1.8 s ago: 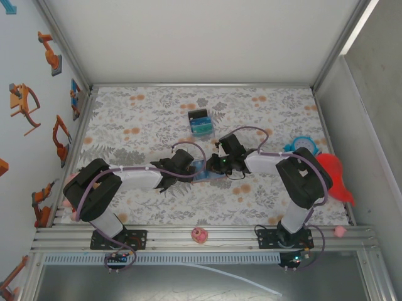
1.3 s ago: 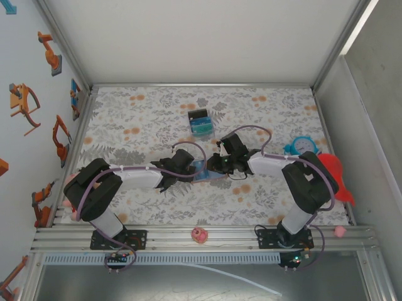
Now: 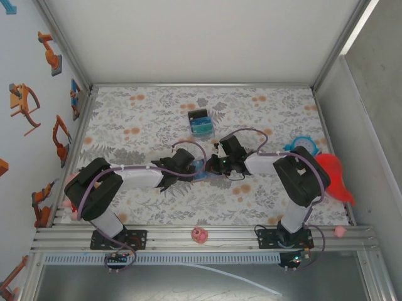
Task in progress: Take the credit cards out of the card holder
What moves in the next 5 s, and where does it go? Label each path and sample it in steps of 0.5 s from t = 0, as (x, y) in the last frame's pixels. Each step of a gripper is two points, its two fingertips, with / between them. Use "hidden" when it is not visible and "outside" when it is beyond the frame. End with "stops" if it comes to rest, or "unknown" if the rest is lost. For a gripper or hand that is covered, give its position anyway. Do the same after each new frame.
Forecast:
blue credit card: (199, 169) (201, 168) (202, 168) (203, 167) (204, 166) (204, 165) (203, 164) (206, 163) (215, 158) (222, 150) (215, 152)
robot's left gripper: (169, 164)/(189, 170) (169, 164)/(189, 170) (169, 159)/(189, 166) (175, 157)/(195, 164) (177, 157)/(196, 165) (177, 157)/(196, 165) (177, 157)/(196, 165) (177, 157)/(196, 165) (177, 157)/(196, 166) (175, 140)/(196, 147) (172, 130)/(191, 140)
robot's right gripper: (205, 169)/(205, 169) (209, 169)/(209, 169) (210, 167)/(210, 167) (210, 167)/(210, 167) (212, 166)/(212, 166) (209, 164)/(210, 164) (205, 163)/(206, 163) (207, 161)/(207, 162) (217, 157)/(217, 157) (224, 149)/(224, 149) (222, 150)/(222, 150)

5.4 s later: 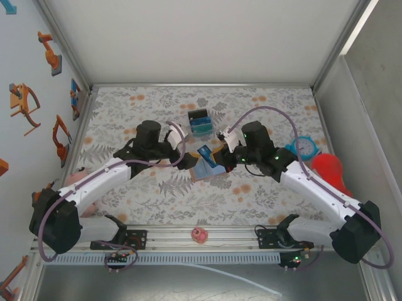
blue credit card: (208, 156) (206, 162) (204, 158) (201, 150) (201, 146) (202, 148) (203, 151) (202, 141) (200, 122) stops
robot's left gripper: (189, 140)/(199, 157) (201, 158)/(201, 160) (200, 160)/(200, 160) (194, 150)/(194, 150) (195, 148)/(195, 148) (193, 139)/(197, 154) (198, 147)/(199, 156) (198, 144)/(198, 144) (196, 122)/(196, 122) stops
robot's right gripper: (211, 155)/(211, 155) (208, 160)/(208, 160) (207, 161)/(212, 154) (207, 154)/(213, 146) (205, 148)/(205, 148) (208, 153)/(208, 153) (206, 154)/(206, 154) (209, 152)/(215, 146) (226, 141)/(238, 137) (229, 140)/(242, 137) (229, 140)/(242, 137)

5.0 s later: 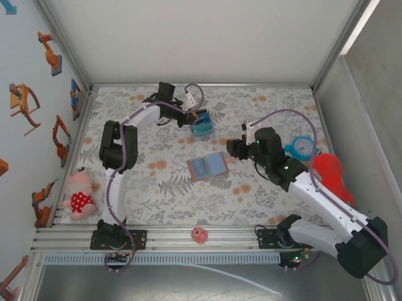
robot's left gripper: (198, 120)/(198, 120) (197, 119)/(198, 122) (196, 117)/(197, 121) (175, 116)/(188, 128) (143, 127)/(165, 131) (140, 132)/(162, 134) (141, 134)/(163, 136) (142, 133)/(164, 136) (147, 130)/(168, 134) (158, 135)/(179, 141) (178, 148)/(196, 157)
robot's right gripper: (229, 140)/(242, 137) (229, 140)/(241, 137) (227, 145)/(236, 143) (206, 162)/(214, 158) (195, 174)/(204, 168) (194, 176)/(203, 170) (195, 175)/(204, 170) (200, 171)/(205, 168) (209, 163)/(215, 160) (224, 162)/(231, 161) (229, 158)/(234, 158)

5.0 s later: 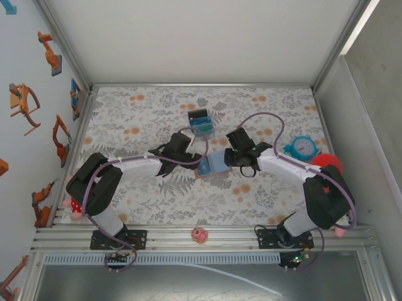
robot's right gripper: (228, 158)/(233, 159) (214, 163)/(218, 163) (209, 163)/(212, 164) (207, 161)/(209, 162) (207, 163)/(209, 163) (206, 163)/(207, 164) (207, 163)/(207, 163) (210, 163)/(210, 163) stops

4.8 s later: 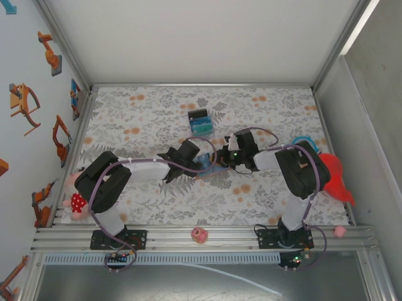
blue credit card: (204, 163) (207, 164) (211, 162) (212, 162) (212, 161) (214, 159) (217, 155) (214, 156) (211, 157) (208, 156) (205, 151)
robot's left gripper: (177, 154)/(195, 165) (177, 154)/(195, 165) (178, 152)/(195, 165) (190, 145)/(207, 157) (190, 150)/(206, 162) (190, 150)/(206, 163) (186, 145)/(203, 157) (179, 129)/(196, 141) (195, 137)/(201, 152) (205, 157)/(205, 157) (197, 151)/(197, 151)
robot's right gripper: (210, 159)/(210, 160) (213, 161)/(213, 161) (217, 159)/(217, 159) (217, 159)/(217, 159) (216, 157)/(217, 157) (213, 160)/(214, 161) (218, 154)/(218, 154) (218, 150)/(218, 150) (210, 156)/(210, 156) (209, 157)/(211, 154) (210, 158)/(214, 152)

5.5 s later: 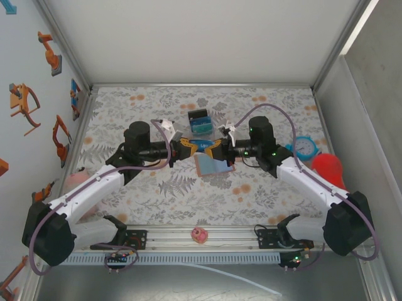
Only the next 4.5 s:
blue credit card: (202, 146) (204, 148) (207, 152) (202, 131) (200, 120) stops
robot's left gripper: (197, 148)/(197, 148) (197, 136)/(200, 147) (205, 149)/(205, 149) (201, 133)/(201, 133) (199, 118)/(199, 118) (202, 115)/(202, 115) stops
robot's right gripper: (205, 150)/(205, 150) (208, 153)/(208, 153) (209, 155)/(209, 155) (213, 149)/(219, 143) (226, 140)/(237, 136) (230, 138)/(242, 136) stops

